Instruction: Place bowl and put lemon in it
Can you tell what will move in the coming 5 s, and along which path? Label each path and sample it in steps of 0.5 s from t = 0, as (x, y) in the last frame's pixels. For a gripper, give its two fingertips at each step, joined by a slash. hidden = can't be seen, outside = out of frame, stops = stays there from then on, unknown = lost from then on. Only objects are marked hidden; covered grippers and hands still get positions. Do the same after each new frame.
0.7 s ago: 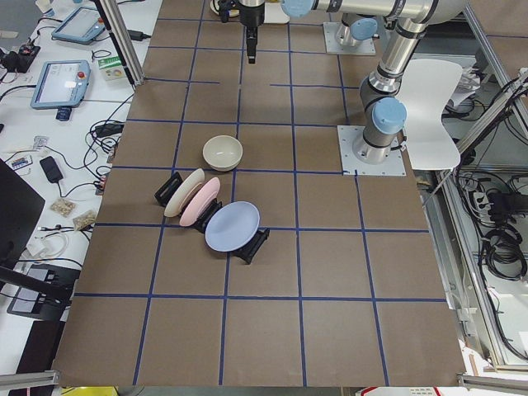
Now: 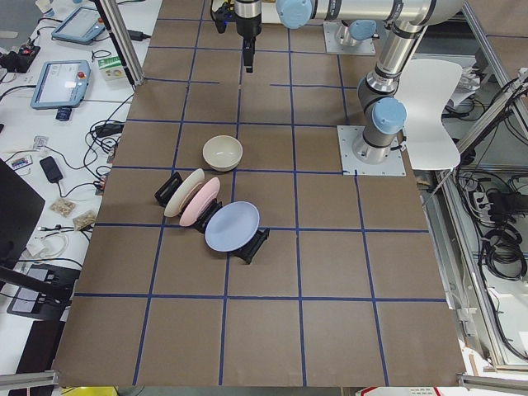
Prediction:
cream bowl: (223, 153) (223, 153) (223, 153) (223, 153) (223, 153) (224, 147) (224, 140) (229, 110) (233, 80) (235, 74) (235, 75)
robot's left gripper: (250, 72)/(252, 55) (228, 127)/(230, 107) (226, 166)/(227, 146) (226, 176)/(227, 157) (225, 177)/(227, 163) (224, 170)/(224, 170) (223, 156)/(223, 156) (227, 109)/(227, 109) (234, 90)/(234, 90) (236, 88)/(236, 88) (234, 87)/(234, 85)
robot's right gripper: outside outside outside outside outside (233, 7)/outside (233, 10)/(233, 2) (233, 10)/(233, 5) outside outside outside

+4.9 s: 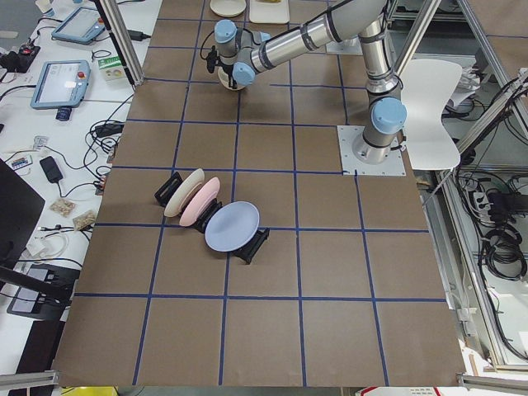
yellow lemon: hidden hidden (238, 17) (234, 46) (234, 59) (234, 72) (235, 75) stops
robot's left gripper: (235, 87)/(235, 87) (226, 84)/(227, 70) (235, 75)/(238, 58) (250, 65)/(253, 48) stops
robot's right gripper: outside outside (239, 25)/(240, 17) (237, 55)/(237, 47) (233, 77)/(232, 68) (235, 81)/(235, 73) (233, 80)/(233, 67) (235, 47)/(235, 34) (249, 21)/(249, 8) (238, 1)/outside outside

